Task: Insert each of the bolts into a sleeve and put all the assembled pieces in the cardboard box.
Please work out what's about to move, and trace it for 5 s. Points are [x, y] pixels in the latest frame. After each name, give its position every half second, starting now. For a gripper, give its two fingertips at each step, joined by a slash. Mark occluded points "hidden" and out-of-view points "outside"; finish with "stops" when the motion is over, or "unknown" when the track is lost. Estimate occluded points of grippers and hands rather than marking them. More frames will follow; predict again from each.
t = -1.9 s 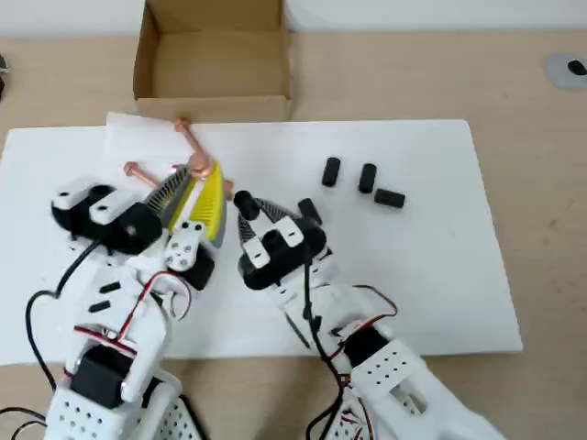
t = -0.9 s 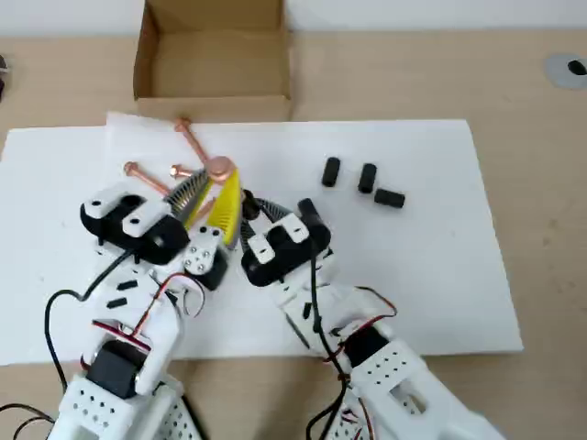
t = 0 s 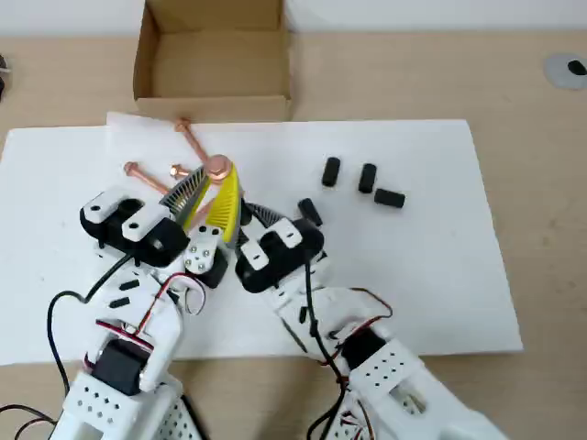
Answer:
copper bolt: [220, 177] [220, 177] [211, 177] [207, 176] [197, 169] [195, 163] [207, 173] [213, 175] [218, 175] [222, 181] [234, 203]
left gripper: [206, 168]/[229, 166] [206, 168]/[229, 166] [197, 169]/[219, 166] [194, 168]/[216, 165] [183, 159]/[206, 155] [180, 155]/[204, 151] [189, 164]/[211, 161] [193, 164]/[214, 161] [196, 162]/[217, 158] [202, 168]/[222, 165] [218, 192]/[238, 192]

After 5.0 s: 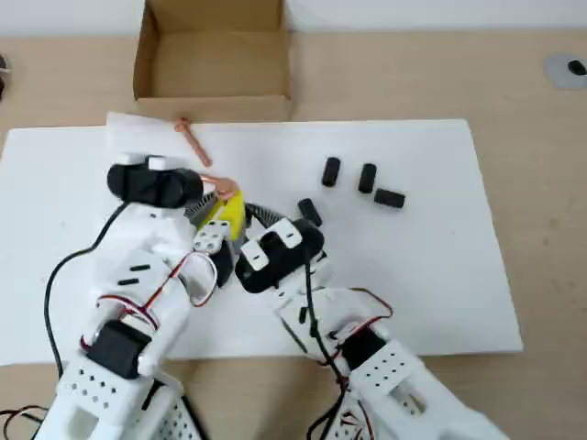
copper bolt: [234, 203] [234, 204] [234, 210] [240, 212] [256, 202] [245, 119] hidden hidden hidden [258, 86] [258, 86]
black sleeve: [240, 211] [239, 212] [235, 212] [241, 213] [257, 203] [245, 121] hidden hidden hidden hidden hidden
left gripper: [218, 192]/[238, 192] [218, 196]/[238, 193] [218, 202]/[247, 202] [220, 229]/[254, 238] [139, 199]/[189, 186] [108, 219]/[154, 198] [124, 225]/[167, 208] [129, 225]/[172, 209] [131, 224]/[173, 208] [132, 224]/[174, 207] [140, 221]/[179, 203]
right gripper: [232, 219]/[249, 204] [231, 220]/[249, 206] [227, 222]/[245, 208] [233, 219]/[249, 203] [249, 208]/[266, 194] [236, 126]/[255, 116] [231, 83]/[251, 76] [237, 78]/[268, 68] [245, 81]/[289, 65] [252, 83]/[310, 62] [274, 127]/[328, 107]

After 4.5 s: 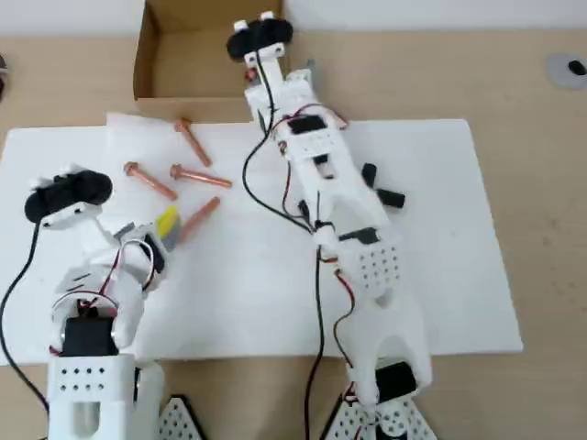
copper bolt: [194, 220] [194, 220] [194, 220] [194, 220] [199, 218] [204, 218] stops
black sleeve: [310, 212] [310, 213] [310, 213] [305, 216] [302, 218] [300, 218] [299, 218] [300, 219] [297, 222] [288, 228] [280, 234]
left gripper: [132, 224]/[174, 207] [140, 221]/[179, 203] [149, 218]/[183, 198] [158, 219]/[190, 199] [174, 223]/[204, 202] [182, 224]/[211, 205] stops
right gripper: [252, 83]/[310, 62] [274, 127]/[328, 107] [295, 170]/[346, 152] [284, 191]/[337, 172] [269, 188]/[326, 174] [262, 190]/[321, 177] [261, 196]/[318, 183] [266, 201]/[320, 189] [267, 209]/[319, 196] [263, 221]/[313, 204] [259, 233]/[307, 211]

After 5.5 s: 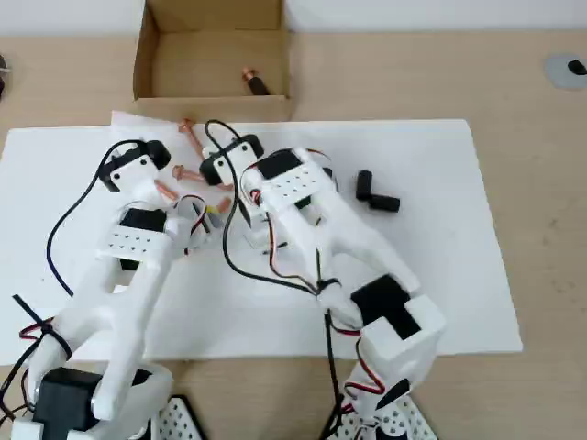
left gripper: [185, 225]/[214, 208] [185, 225]/[214, 208] [185, 226]/[214, 209] [184, 226]/[214, 210] [184, 214]/[211, 233] [191, 214]/[213, 239] [192, 211]/[217, 226] [194, 210]/[220, 220] [195, 213]/[220, 224] [195, 214]/[214, 221] [192, 216]/[213, 223]
right gripper: [258, 241]/[304, 219] [259, 240]/[299, 221] [262, 233]/[292, 219] [265, 225]/[285, 217] [276, 211]/[296, 203] [274, 211]/[294, 203] [308, 191]/[328, 186] [328, 175]/[349, 171] [328, 165]/[348, 161] stops

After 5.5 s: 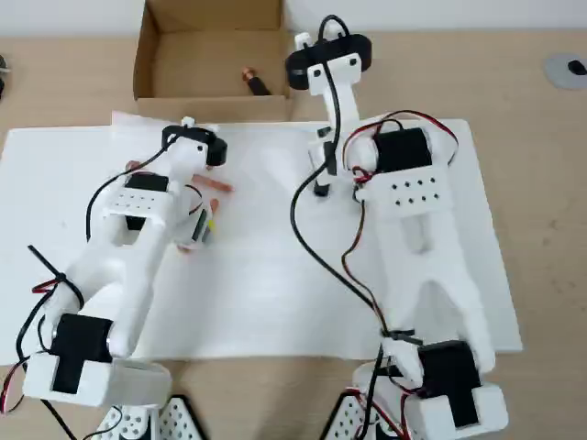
copper bolt: [199, 226] [192, 230] [189, 226] [191, 230] [194, 243] [195, 254] [195, 254] [195, 256] [194, 263] [194, 268] [194, 269]
left gripper: [190, 217]/[213, 225] [187, 219]/[205, 226] [186, 219]/[199, 228] [186, 224]/[196, 239] [186, 236]/[193, 254] [183, 246]/[188, 267] [174, 249]/[179, 268] [167, 251]/[171, 269] [164, 252]/[165, 270] stops

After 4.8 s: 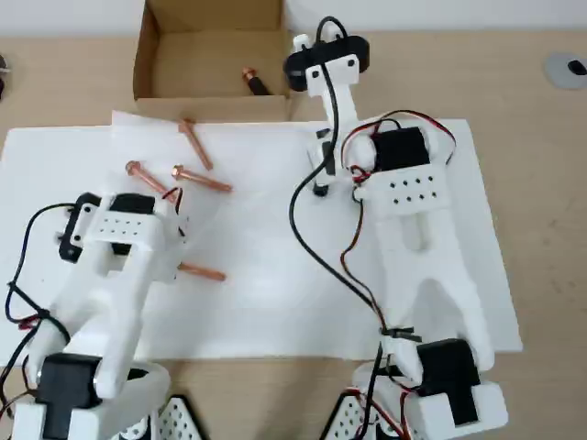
copper bolt: [194, 269] [193, 269] hidden hidden hidden hidden [121, 122] [139, 135] [161, 152] [183, 169] [166, 167]
left gripper: [164, 252]/[161, 269] [165, 252]/[160, 269] [156, 219]/[160, 226] [147, 185]/[159, 183] [136, 154]/[155, 144] [118, 133]/[138, 123] [112, 121]/[136, 114] [128, 131]/[151, 125] [149, 146]/[169, 140] [170, 161]/[188, 156] [152, 159]/[170, 153]
right gripper: [326, 166]/[346, 162] [326, 166]/[346, 162] [325, 166]/[345, 163] [324, 167]/[344, 163] [317, 163]/[337, 158] [284, 141]/[305, 130] [276, 129]/[297, 117] [262, 153]/[282, 141] [244, 185]/[264, 174] [226, 216]/[245, 206] [221, 207]/[239, 196]

